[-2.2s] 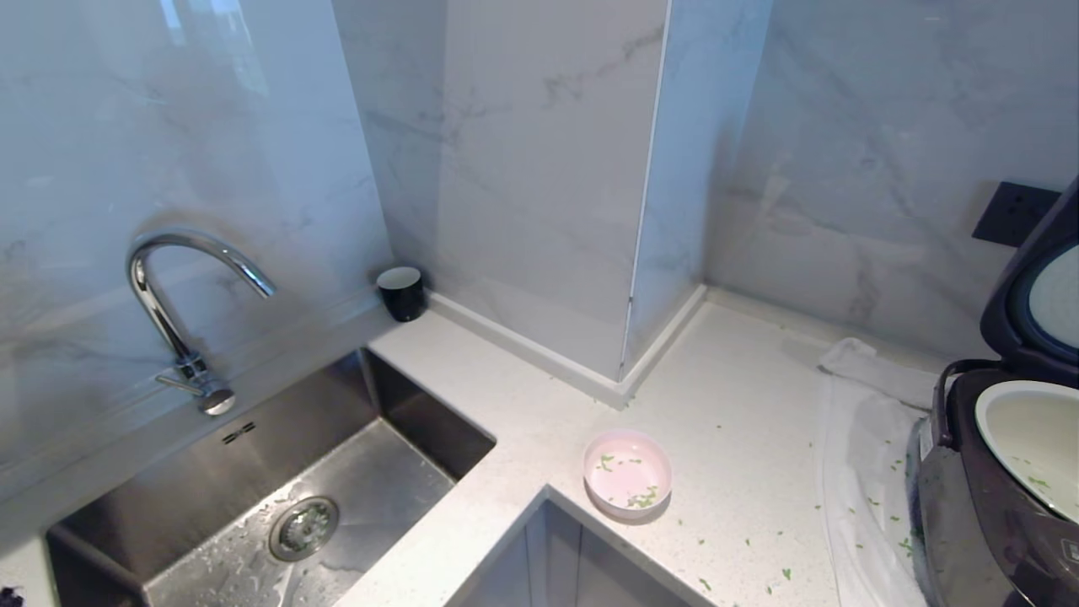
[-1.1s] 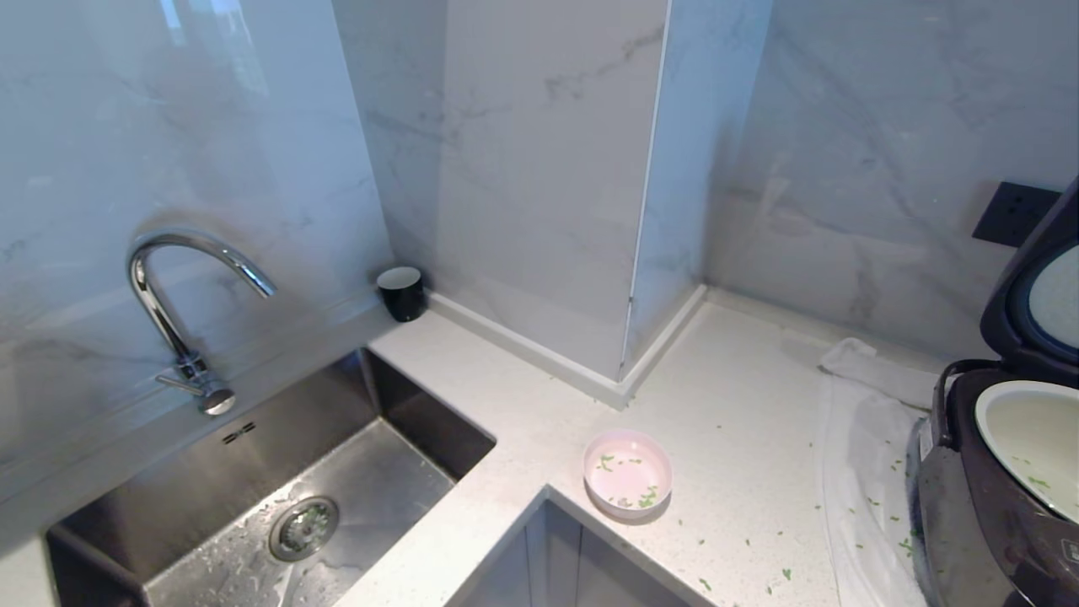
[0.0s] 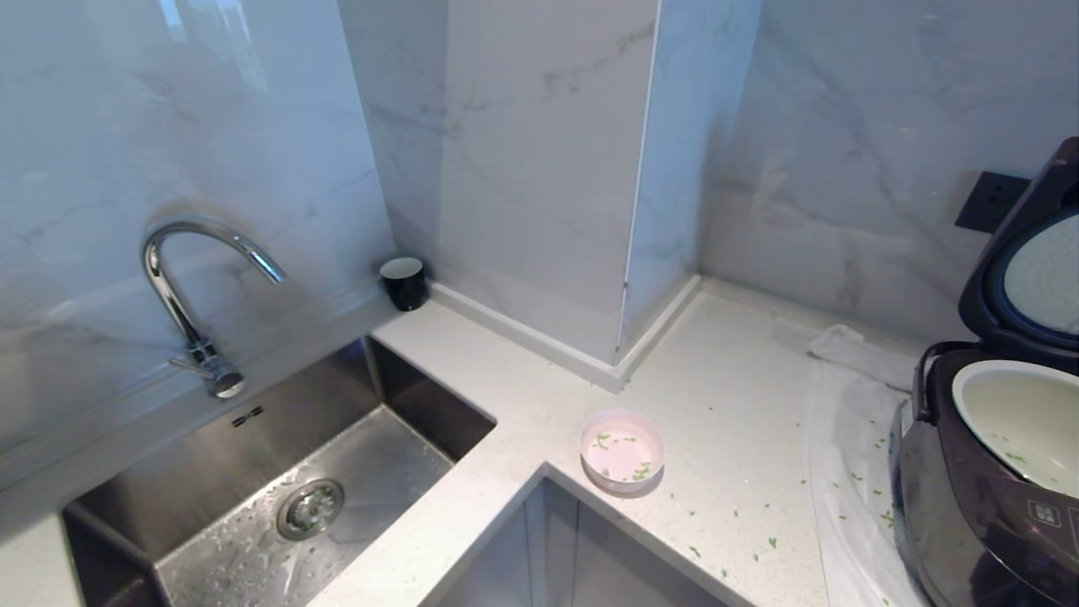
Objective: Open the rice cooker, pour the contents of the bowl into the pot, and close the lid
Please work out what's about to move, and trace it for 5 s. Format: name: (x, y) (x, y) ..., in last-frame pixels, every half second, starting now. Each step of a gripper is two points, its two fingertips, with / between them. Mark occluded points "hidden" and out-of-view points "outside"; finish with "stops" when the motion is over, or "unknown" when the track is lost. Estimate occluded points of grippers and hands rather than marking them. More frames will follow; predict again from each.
pink bowl: (622, 454) (551, 452) (419, 482) (284, 514) (275, 516) (250, 568) (244, 577) (239, 583) stops
chopped green onions in water: (622, 459) (551, 457) (419, 487) (284, 519) (275, 521) (250, 575) (244, 584) (240, 589) stops
robot's left gripper: outside outside outside outside outside outside outside outside (44, 590)/(49, 590) outside outside

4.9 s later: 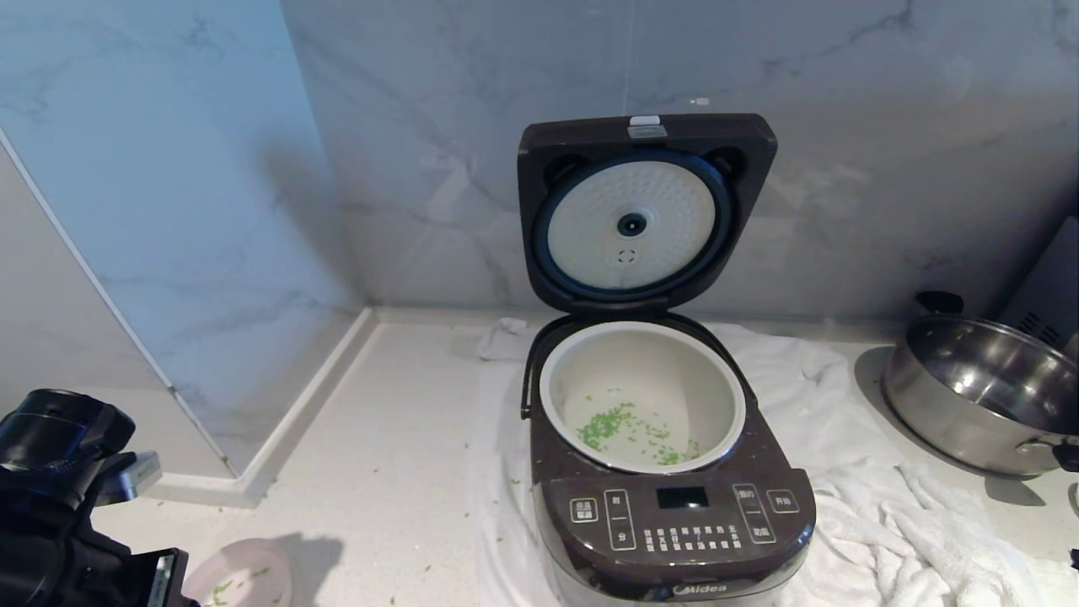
pink bowl: (234, 588) (234, 588) (234, 588) (234, 588) (234, 588) (233, 588) (235, 588) (247, 586) (275, 588) (308, 581) (335, 553)
chopped green onions in water: (236, 595) (236, 595) (236, 595) (236, 595) (236, 595) (236, 595) (239, 595) (252, 594) (283, 596) (318, 590) (347, 564)
robot's left gripper: outside outside/(213, 591) outside/(200, 594) outside/(214, 598) outside/(229, 595) outside/(232, 603) outside outside outside outside (290, 583)/(294, 582)

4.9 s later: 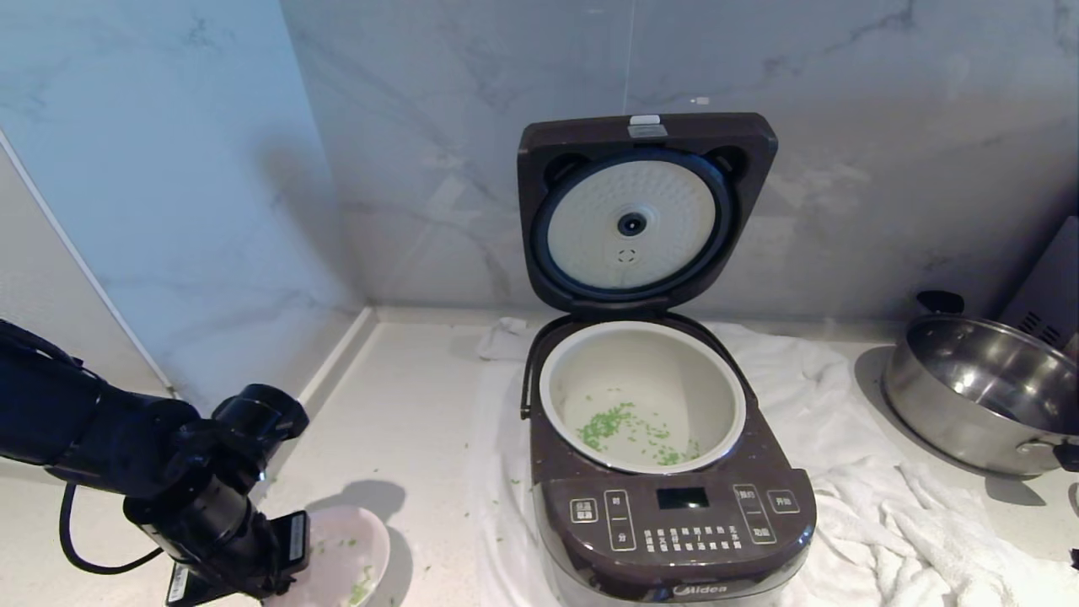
pink bowl: (327, 565) (357, 521) (381, 466) (403, 431) (429, 398) (464, 389) (498, 381) (529, 383) (561, 385) (584, 388) (607, 394)
chopped green onions in water: (339, 577) (369, 531) (392, 475) (413, 436) (438, 404) (472, 396) (507, 390) (538, 393) (572, 395) (596, 401) (617, 410)
robot's left gripper: (280, 591)/(285, 590) (310, 543)/(315, 541) (334, 484)/(338, 483) (356, 445)/(360, 444) (384, 413)/(387, 412) (430, 400)/(434, 399) (450, 393)/(453, 392) (482, 397)/(486, 396) (513, 398)/(516, 397) (540, 395)/(543, 394) (561, 405)/(565, 404)

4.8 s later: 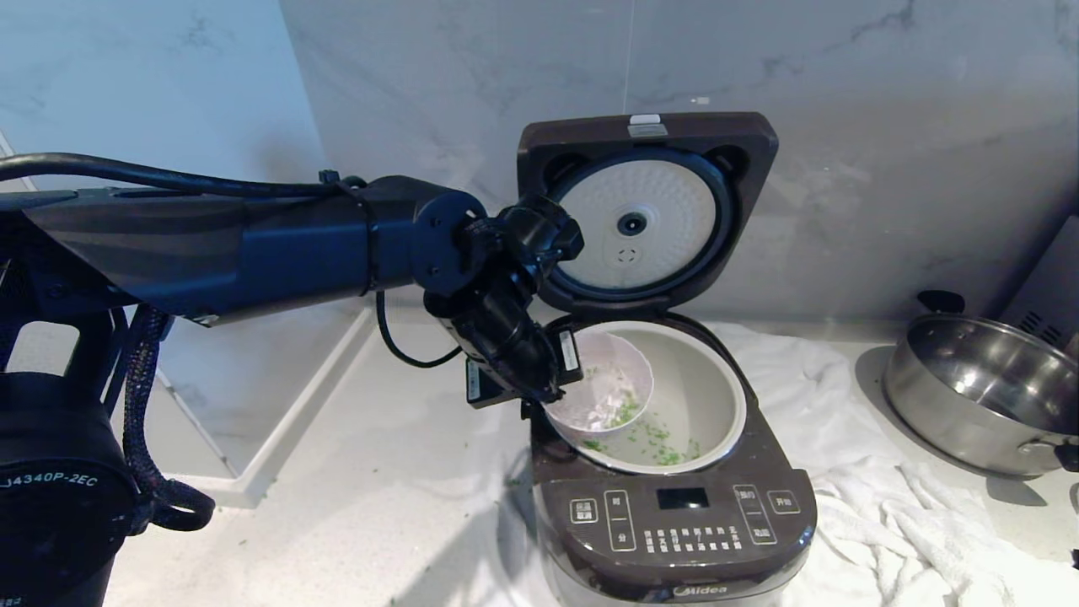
pink bowl: (597, 388) (622, 402) (628, 402) (634, 393) (644, 368) (654, 342) (650, 322) (632, 305) (614, 288) (566, 292) (499, 309)
chopped green onions in water: (609, 403) (631, 420) (635, 422) (639, 420) (645, 414) (651, 409) (650, 410) (642, 418) (634, 425) stops
robot's left gripper: (551, 399)/(554, 398) (575, 411)/(578, 411) (585, 405)/(589, 404) (593, 402)/(596, 402) (603, 374)/(606, 373) (619, 354)/(622, 353) (608, 304)/(611, 303) (565, 289)/(568, 290) (569, 278)/(572, 278) (527, 272)/(530, 272) (471, 311)/(474, 311)

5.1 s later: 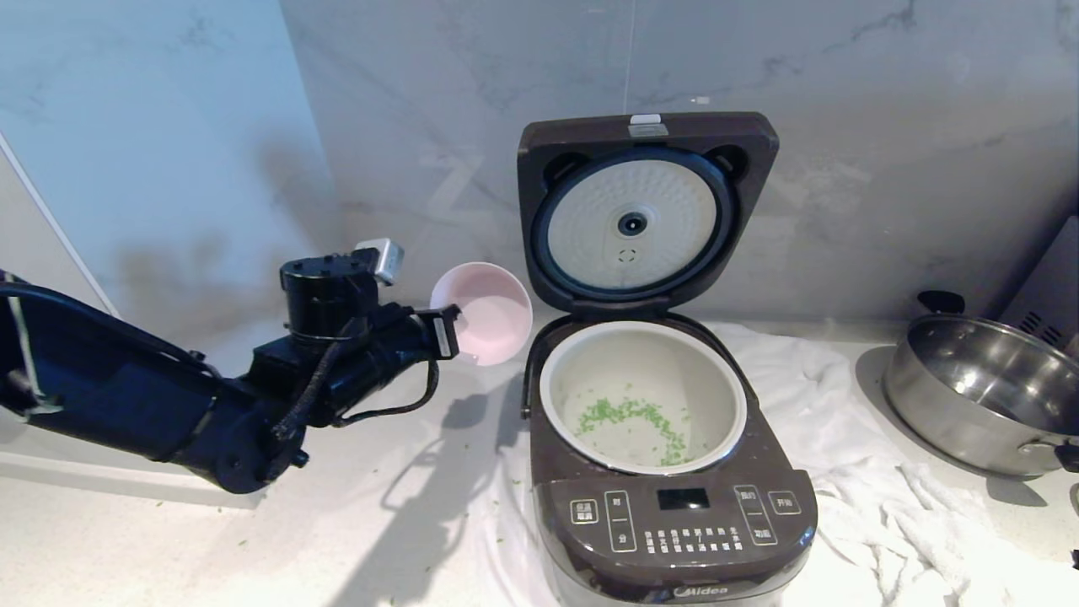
pink bowl: (480, 314) (378, 393) (339, 473) (339, 500) (344, 506) stops
robot's left gripper: (449, 310)/(452, 309) (346, 393)/(349, 392) (294, 485)/(297, 485) (299, 513)/(302, 512) (292, 506)/(304, 504) (277, 457)/(336, 448) (345, 351)/(419, 333) (423, 252)/(427, 250) (475, 136)/(477, 134) (515, 100)/(517, 98) (560, 106)/(563, 103)

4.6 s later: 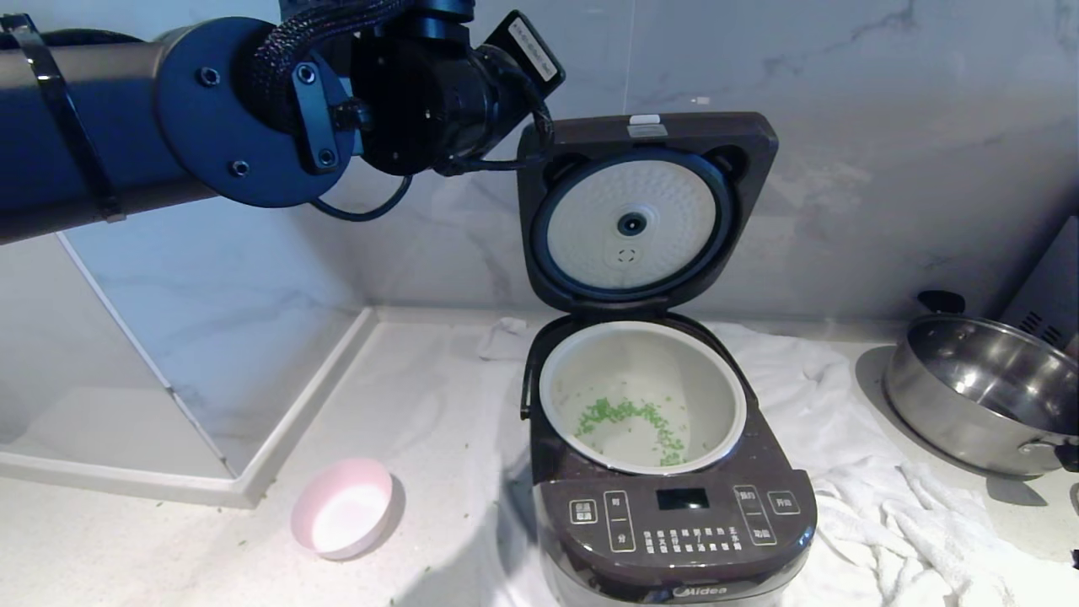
robot's left gripper: (522, 94)/(524, 92) (572, 115)/(575, 113) (580, 116)/(583, 114) (551, 93)/(554, 91) (557, 101)/(561, 100) (562, 119)/(565, 119) (562, 127)/(566, 126) (573, 132)/(576, 132) (576, 134)/(580, 133) (586, 141)/(590, 141) (566, 170)/(569, 169)
robot's right gripper: outside outside outside outside outside outside outside outside outside outside (897, 14)/(898, 15)

